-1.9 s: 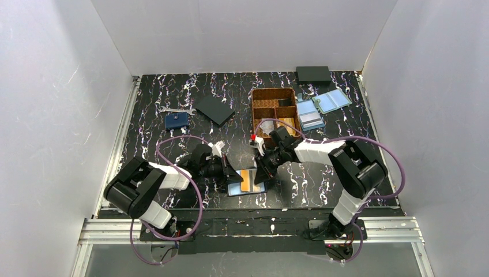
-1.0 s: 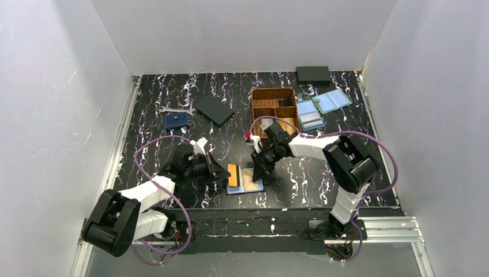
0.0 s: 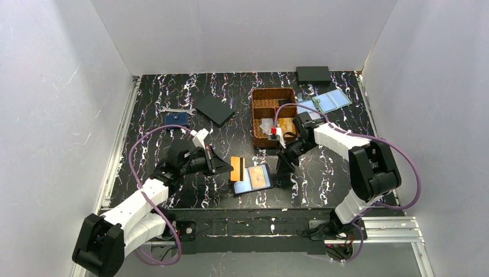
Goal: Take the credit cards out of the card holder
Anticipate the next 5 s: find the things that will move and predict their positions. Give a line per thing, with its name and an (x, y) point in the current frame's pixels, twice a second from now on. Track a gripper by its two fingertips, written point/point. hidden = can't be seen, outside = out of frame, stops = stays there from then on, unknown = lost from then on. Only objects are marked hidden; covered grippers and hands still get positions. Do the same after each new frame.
orange card with black stripe: (238, 169) (248, 171) (260, 172) (270, 171) (273, 172) (277, 167) (284, 146) (286, 153) (284, 162) stops
robot's left gripper: (233, 167)/(233, 167) (246, 171)/(246, 171) (256, 171)/(256, 171) (270, 170)/(270, 170) (271, 170)/(271, 170) (244, 164)/(255, 167) (250, 173)/(253, 165) (259, 175)/(259, 158) (278, 173)/(279, 155) (285, 172)/(286, 159) (288, 166)/(288, 163)
robot's right gripper: (276, 176)/(277, 169) (285, 173)/(283, 160) (285, 181)/(280, 164) (284, 180)/(278, 165) (280, 171)/(280, 171) (285, 167)/(285, 167) (294, 145)/(294, 145) (294, 158)/(294, 158) (291, 162)/(291, 162) stops

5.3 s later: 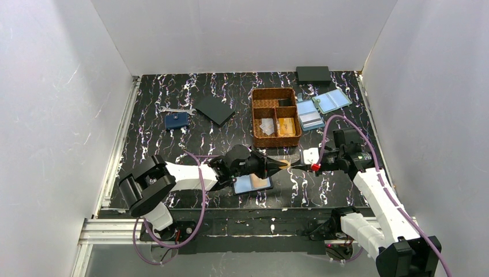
orange card with black stripe: (284, 165) (282, 166) (275, 167) (271, 168) (277, 162) (284, 145) (290, 125) (288, 122) (286, 126) stops
robot's left gripper: (288, 165)/(288, 165) (284, 164)/(284, 164) (278, 166)/(278, 166) (275, 167)/(275, 167) (281, 160)/(281, 160) (269, 153)/(277, 162) (231, 167)/(240, 175) (229, 177)/(237, 182) (229, 178)/(238, 182) (230, 179)/(238, 181) (236, 181)/(245, 181)
robot's right gripper: (291, 167)/(291, 165) (294, 188)/(289, 163) (292, 185)/(289, 160) (286, 179)/(284, 158) (279, 172)/(278, 159) (280, 163)/(280, 163) (291, 127)/(291, 127) (293, 128)/(293, 128) (288, 129)/(289, 128) (297, 121)/(302, 119) (286, 153)/(291, 145)

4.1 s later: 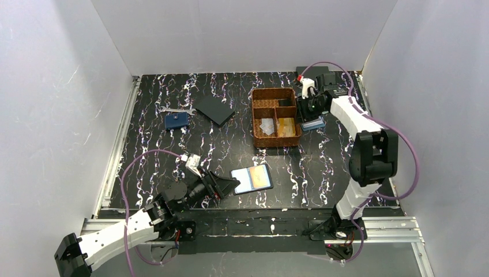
robot's left gripper: (230, 178)/(238, 181) (235, 181)/(244, 181) (238, 183)/(248, 182) (243, 178)/(255, 177) (245, 175)/(257, 171) (247, 177)/(259, 173) (250, 177)/(257, 175) (252, 178)/(258, 176) stops
robot's right gripper: (295, 122)/(300, 120) (288, 146)/(294, 137) (284, 154)/(288, 146) (282, 154)/(286, 147) (275, 160)/(278, 155) (268, 165)/(272, 162) (266, 165)/(270, 164) (262, 171)/(265, 171) (262, 173)/(265, 172) (259, 174)/(262, 174) (256, 170)/(259, 170)

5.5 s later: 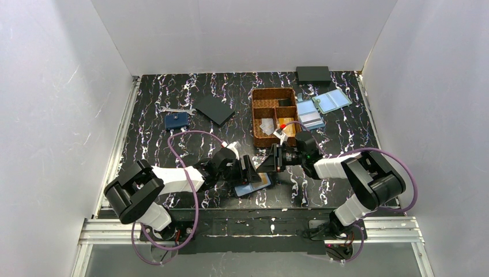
robot's left gripper: (252, 181)/(263, 179) (252, 180)/(263, 177) (253, 180)/(264, 177) (254, 179)/(264, 176) (254, 179)/(264, 176) (254, 180)/(264, 176) (255, 180)/(265, 177) (258, 182)/(263, 181) (252, 184)/(256, 182) (246, 182)/(252, 180) (243, 180)/(247, 178)

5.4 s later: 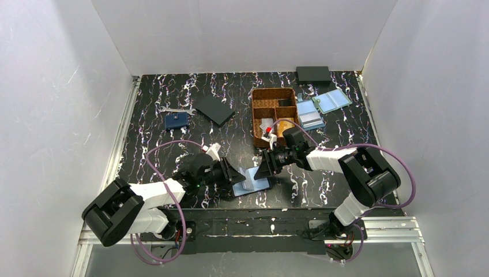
blue card holder with clear sleeves: (251, 181) (253, 181) (257, 181) (258, 181) (258, 181) (260, 180) (264, 178) (264, 172) (267, 169) stops
pale orange card: hidden hidden hidden hidden hidden hidden hidden (258, 171) (262, 166) (267, 163) (267, 164)
robot's left gripper: (244, 177)/(246, 177) (247, 178)/(247, 178) (250, 179)/(251, 178) (253, 177)/(254, 176) (254, 176)/(255, 176) (255, 176)/(256, 175) (256, 176)/(257, 175) (256, 176)/(256, 176) (259, 172)/(260, 170) (259, 170)/(260, 168) (261, 165)/(261, 164)
robot's right gripper: (254, 177)/(258, 175) (255, 178)/(259, 175) (253, 181)/(259, 175) (253, 183)/(259, 175) (252, 182)/(259, 173) (254, 180)/(261, 173) (257, 178)/(263, 171) (262, 170)/(269, 164) (268, 161)/(277, 156) (271, 158)/(281, 152) (269, 161)/(278, 155)

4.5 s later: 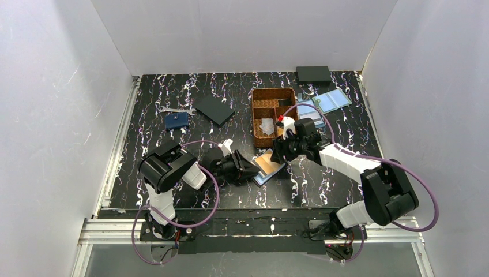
robot's right gripper: (271, 158)/(281, 152) (269, 160)/(278, 154) (268, 160)/(276, 155) (268, 160)/(273, 155) (266, 164)/(268, 160) (264, 169)/(265, 165) (264, 170)/(264, 170) stops

